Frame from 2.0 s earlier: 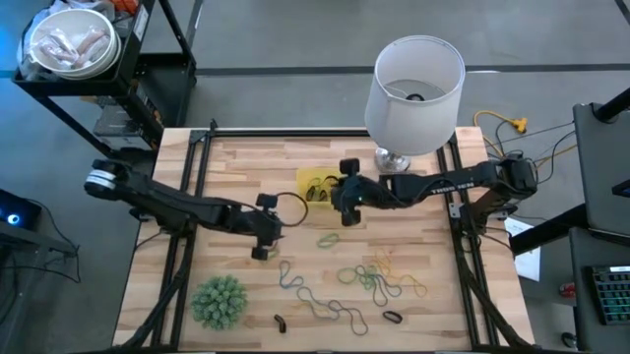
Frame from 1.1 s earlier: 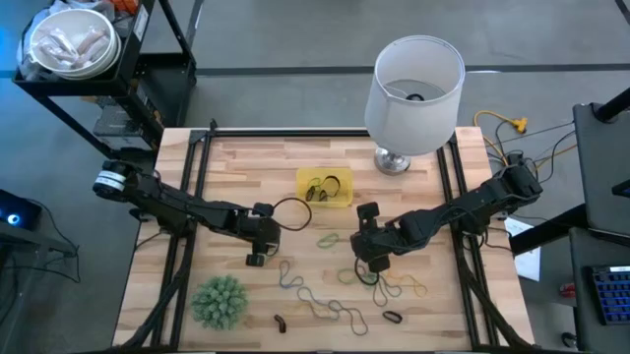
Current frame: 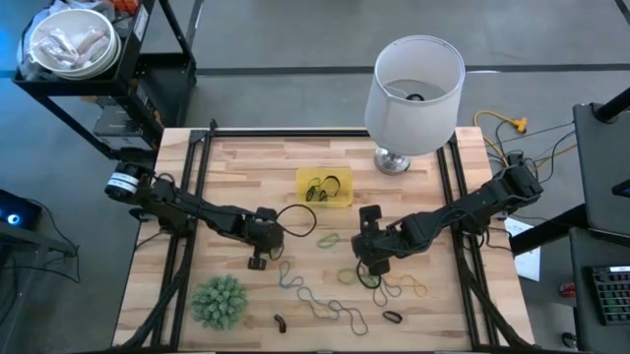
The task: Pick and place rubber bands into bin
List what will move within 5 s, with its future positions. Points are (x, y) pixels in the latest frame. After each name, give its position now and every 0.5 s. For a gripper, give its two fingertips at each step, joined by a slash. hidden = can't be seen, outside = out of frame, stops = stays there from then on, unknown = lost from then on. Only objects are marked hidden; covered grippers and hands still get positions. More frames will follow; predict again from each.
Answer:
small green rubber band: (273, 253) hidden (311, 195) (315, 182) (319, 185) (321, 189) stops
robot's left gripper: (276, 243)/(276, 243) (297, 222)/(297, 222) (314, 192)/(314, 192) (314, 174)/(314, 174) (323, 173)/(323, 173) (323, 169)/(324, 176) (315, 183)/(316, 191) (292, 202)/(292, 210) (277, 203)/(278, 211) stops
robot's right gripper: (358, 240)/(358, 236) (358, 240)/(358, 236) (358, 240)/(358, 236) (358, 240)/(357, 236) (358, 240)/(357, 237) (358, 240)/(358, 237) (344, 243)/(343, 240) (332, 253)/(330, 250) (333, 241)/(333, 238) stops

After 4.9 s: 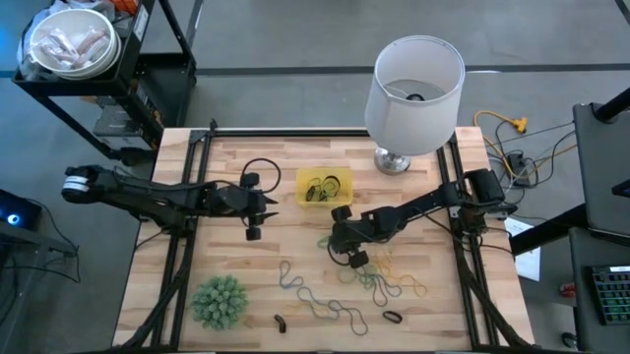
green rubber band: (328, 241) (328, 241) (328, 241) (328, 241) (327, 240) (326, 237) (325, 234) (322, 219) (316, 194) (319, 187) (324, 185)
robot's right gripper: (336, 242)/(335, 239) (332, 242)/(331, 239) (334, 244)/(333, 241) (333, 242)/(332, 239) (334, 244)/(333, 241) (333, 242)/(333, 242) (329, 232)/(329, 232) (326, 218)/(326, 218) (323, 192)/(323, 192) (334, 180)/(334, 179) (334, 189)/(334, 184)

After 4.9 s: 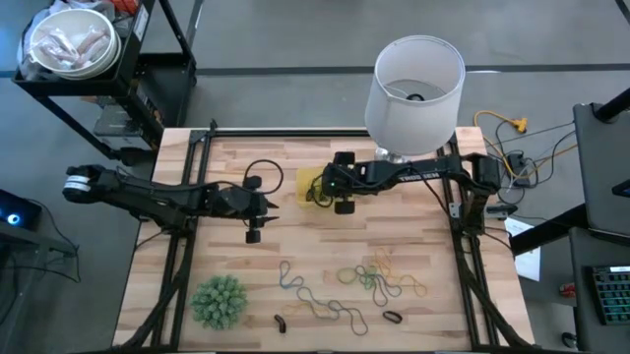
blue rubber band: (289, 276) (289, 276) (289, 276) (289, 276) (289, 276) (290, 274) (293, 260) (300, 242) (310, 216) (320, 191) (325, 187)
robot's left gripper: (278, 208)/(278, 216) (282, 237)/(281, 244) (289, 254)/(288, 261) (288, 256)/(287, 263) (285, 257)/(284, 263) (285, 255)/(285, 255) (293, 225)/(293, 225) (306, 216)/(306, 216) (316, 191)/(316, 191) (317, 163)/(317, 163) (319, 167)/(319, 167)
robot's right gripper: (334, 185)/(334, 181) (338, 219)/(338, 214) (346, 247)/(345, 243) (352, 247)/(351, 244) stops

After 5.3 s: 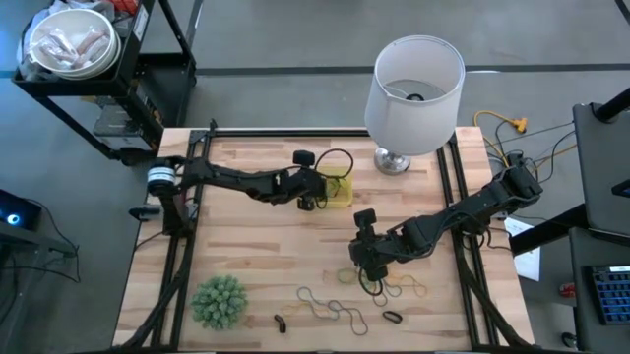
light green rubber band: (346, 275) (346, 275) (346, 275) (346, 275) (346, 275) (346, 275) (346, 275) (349, 269) (333, 248) (326, 204) (325, 184)
robot's left gripper: (318, 173)/(318, 173) (318, 171)/(318, 175) (315, 176)/(314, 181) (296, 194)/(296, 199) (280, 207)/(281, 213) stops
robot's right gripper: (353, 245)/(352, 241) (352, 245)/(352, 241) (352, 259)/(351, 256) (351, 269)/(350, 266) (351, 270)/(350, 267) (349, 268)/(348, 265) (349, 268)/(348, 265) (348, 261)/(348, 261) (332, 240)/(332, 240) (325, 203)/(325, 203) (330, 181)/(330, 181)

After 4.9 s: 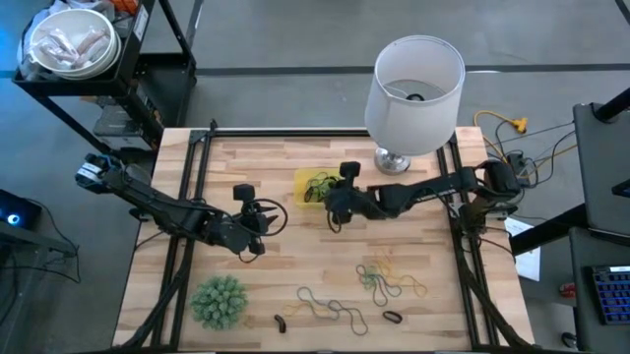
bright green rubber band: (368, 278) (368, 278) (368, 278) (368, 278) (368, 278) (368, 278) (368, 278) (368, 278) (367, 277) (354, 273) (339, 270)
robot's left gripper: (276, 208)/(277, 214) (276, 208)/(277, 214) (276, 208)/(277, 214) (279, 219)/(279, 225) (291, 232)/(291, 238) stops
robot's right gripper: (330, 183)/(330, 183) (324, 179)/(324, 179) (324, 179)/(325, 177) (327, 189)/(327, 183) (350, 227)/(349, 223) (370, 261)/(369, 257) (371, 267)/(370, 264) (372, 269)/(372, 266) (372, 267)/(372, 267) (363, 267)/(363, 267) (332, 261)/(332, 261)

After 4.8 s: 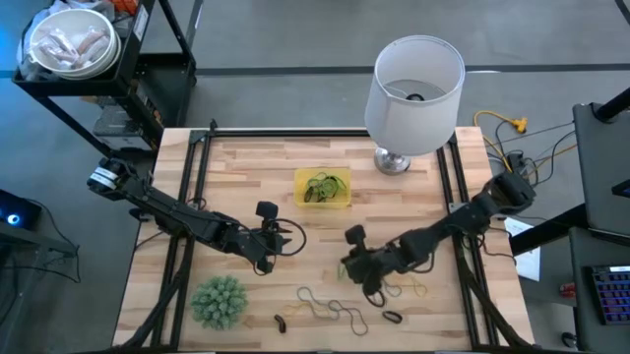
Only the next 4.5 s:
robot's right gripper: (341, 260)/(341, 260) (331, 262)/(331, 261) (333, 265)/(331, 258) (330, 257)/(328, 250) (332, 260)/(331, 253) (333, 260)/(332, 253) (331, 260)/(331, 253) (332, 260)/(332, 254) (328, 262)/(327, 257) (327, 260)/(327, 260)

